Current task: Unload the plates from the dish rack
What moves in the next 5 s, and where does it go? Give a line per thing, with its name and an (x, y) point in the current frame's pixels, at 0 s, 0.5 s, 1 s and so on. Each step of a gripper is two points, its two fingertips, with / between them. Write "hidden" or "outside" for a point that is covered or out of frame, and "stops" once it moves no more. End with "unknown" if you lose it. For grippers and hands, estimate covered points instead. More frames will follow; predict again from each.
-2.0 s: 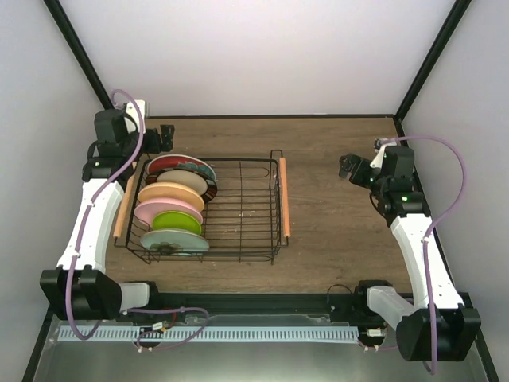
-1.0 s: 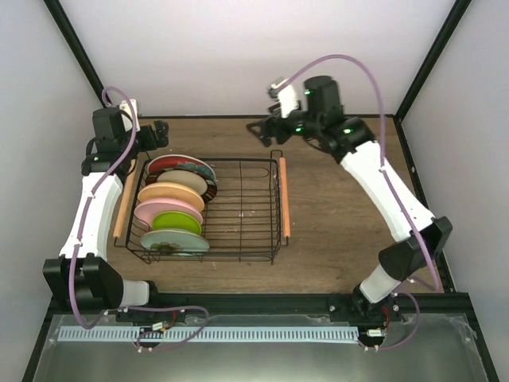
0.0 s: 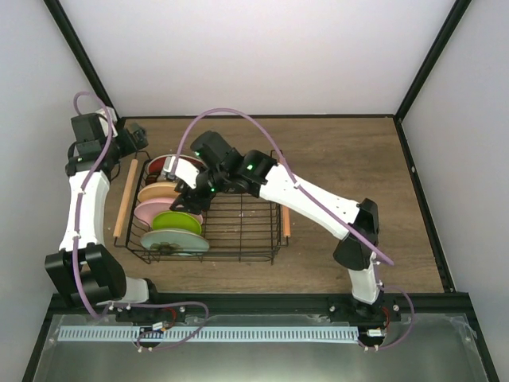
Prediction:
mint plate with flower: (174, 242) (174, 242) (174, 242) (174, 241) (176, 240) (180, 240) (184, 240) (184, 240) (178, 237) (180, 226) (188, 204)
small lime green plate: (177, 225) (177, 225) (177, 225) (177, 225) (177, 225) hidden hidden hidden hidden hidden (188, 225)
pink plate: (169, 214) (169, 214) (169, 214) (169, 214) (169, 214) (173, 213) (176, 212) stops
black wire dish rack: (204, 208) (204, 208) (204, 208) (204, 208) (205, 207) (209, 206) (213, 205) stops
robot's left gripper: (117, 142)/(144, 131) (123, 148)/(150, 137) (126, 151)/(152, 141) (126, 152)/(153, 142) (127, 152)/(153, 142) stops
robot's right gripper: (172, 209)/(177, 192) (166, 224)/(168, 212) (168, 236)/(170, 226) (171, 233)/(173, 224) (171, 227)/(171, 223) (177, 224)/(178, 221) (182, 222)/(182, 219) (179, 225)/(179, 222) (176, 222)/(176, 220) (175, 222)/(175, 219) (196, 189)/(196, 187)

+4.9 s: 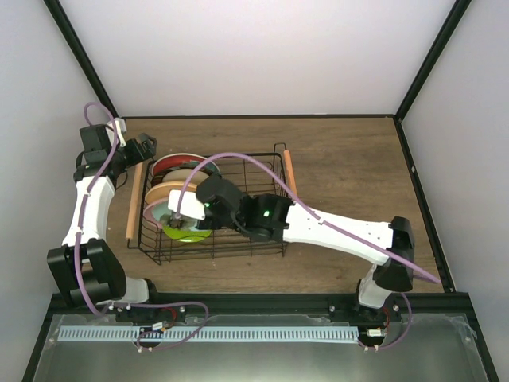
mint plate with flower: (184, 214) (206, 161) (255, 103) (336, 87) (352, 119) (340, 146) (337, 156) stops
pink plate: (178, 212) (181, 202) (183, 197) stops
robot's left gripper: (131, 152)/(155, 140) (130, 144)/(154, 132) (130, 142)/(153, 129) (130, 140)/(152, 128) stops
robot's right gripper: (189, 198)/(190, 196) (221, 134)/(223, 132) (260, 95)/(262, 93) (375, 67)/(377, 67) (379, 128)/(380, 129) (364, 149)/(365, 150) (356, 155)/(361, 162) (352, 159)/(362, 171) (336, 113)/(352, 117) (203, 163)/(209, 149) (190, 194)/(193, 181)

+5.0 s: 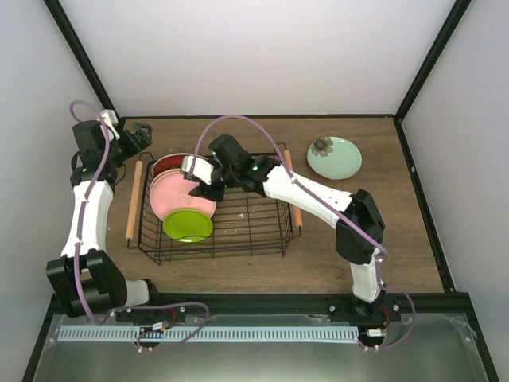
small lime green plate: (188, 225) (188, 225) (188, 225) (188, 225) (194, 216) (216, 169) (239, 122) (332, 103) (336, 180) (339, 211) (337, 214)
robot's left gripper: (127, 140)/(150, 127) (127, 140)/(150, 126) (128, 140)/(150, 127) (129, 141)/(151, 128) (129, 141)/(151, 127) (130, 141)/(152, 127) (131, 137)/(152, 123) (134, 134)/(155, 121) (136, 135)/(158, 123) stops
robot's right gripper: (190, 195)/(193, 181) (189, 210)/(190, 197) (189, 215)/(190, 202) (191, 219)/(191, 213) (193, 213)/(194, 210) (190, 190)/(190, 188) (218, 136)/(219, 134) (359, 109)/(361, 109) (355, 194)/(356, 195) (355, 212)/(357, 214) (353, 221)/(362, 229)

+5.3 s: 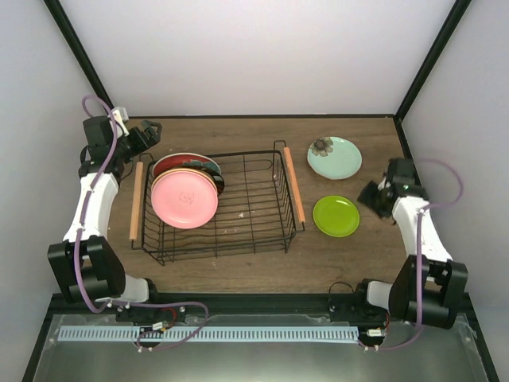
pink plate: (185, 200) (185, 200) (185, 200) (185, 200) (185, 200) (184, 200) (185, 200) (187, 200) (190, 198) (208, 120) (315, 76)
robot's right gripper: (360, 198)/(371, 206) (257, 123)/(271, 117) (205, 187)/(215, 175) (211, 201)/(221, 190) (210, 205)/(217, 197) (214, 205)/(216, 203) (214, 205)/(216, 203) (214, 197)/(215, 195) (220, 184)/(221, 183) (233, 123)/(234, 123) (348, 74)/(349, 75)

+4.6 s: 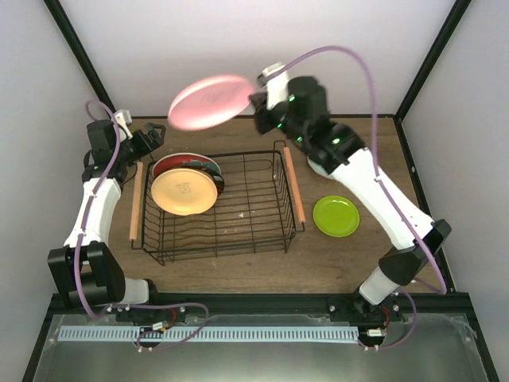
pink plate: (212, 102) (340, 69) (339, 107) (337, 141) (336, 149) (336, 155) stops
robot's right gripper: (251, 98)/(252, 97) (363, 95)/(364, 95) (362, 149)/(363, 150) (354, 163)/(355, 164) (353, 169)/(354, 169) (352, 171)/(357, 176) (357, 130)/(364, 136) (202, 149)/(210, 139) (202, 194)/(209, 184) (206, 191)/(213, 181) (208, 190)/(215, 180)

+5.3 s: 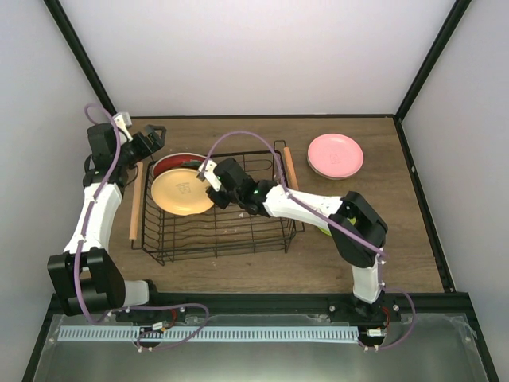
light orange plate: (185, 192) (186, 191) (186, 155) (238, 111) (351, 101) (345, 127) (339, 146) (337, 152) stops
robot's right gripper: (208, 189)/(215, 180) (211, 179)/(212, 178) (211, 156)/(212, 154) (297, 40)/(298, 40) (369, 123)/(370, 124) (360, 149)/(361, 150) (354, 167)/(355, 167) (352, 165)/(356, 170) (361, 135)/(367, 142) (331, 104)/(340, 108) (219, 166)/(229, 156)

